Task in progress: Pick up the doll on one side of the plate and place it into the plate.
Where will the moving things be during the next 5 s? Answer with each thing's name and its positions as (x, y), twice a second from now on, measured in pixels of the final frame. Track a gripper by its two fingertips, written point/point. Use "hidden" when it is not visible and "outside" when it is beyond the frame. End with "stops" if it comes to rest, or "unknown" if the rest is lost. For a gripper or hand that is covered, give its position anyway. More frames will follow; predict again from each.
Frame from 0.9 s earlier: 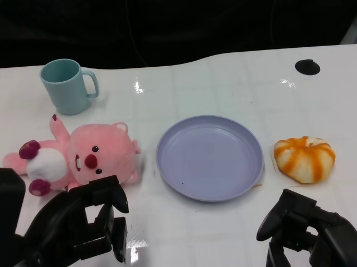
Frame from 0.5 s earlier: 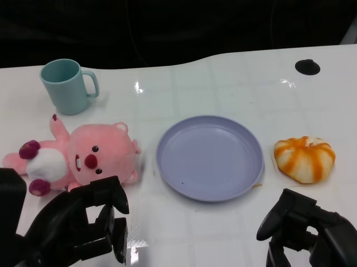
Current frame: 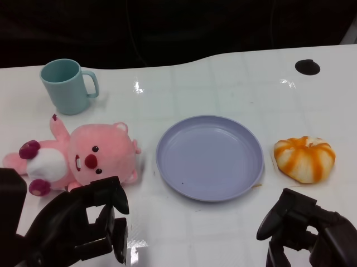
pink plush doll: (78, 159) (78, 159) (78, 159) (78, 159) (78, 159) (78, 159) (77, 158) (71, 155) (70, 155) (86, 145) (106, 132)
left gripper: (123, 263)/(127, 213) (133, 219)/(136, 177) (132, 189)/(132, 140) (108, 180)/(108, 113) (78, 176)/(81, 104) (66, 178)/(72, 117) (59, 183)/(68, 136) (55, 177)/(63, 140) (57, 173)/(62, 141) (74, 164)/(75, 132) (94, 153)/(92, 119)

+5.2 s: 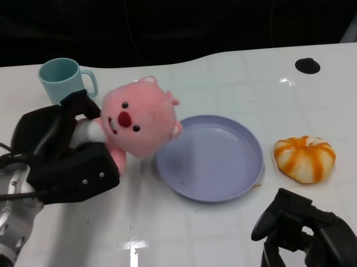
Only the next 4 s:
pink plush doll: (114, 127) (174, 130) (201, 138) (205, 145) (205, 151) (204, 155) stops
left gripper: (102, 149)/(99, 114) (160, 147)/(158, 114) (185, 151)/(187, 120) (187, 156)/(192, 118) (185, 161)/(194, 113) (176, 162)/(185, 104) (163, 175)/(173, 116) (150, 222)/(165, 185) (134, 266)/(153, 221)

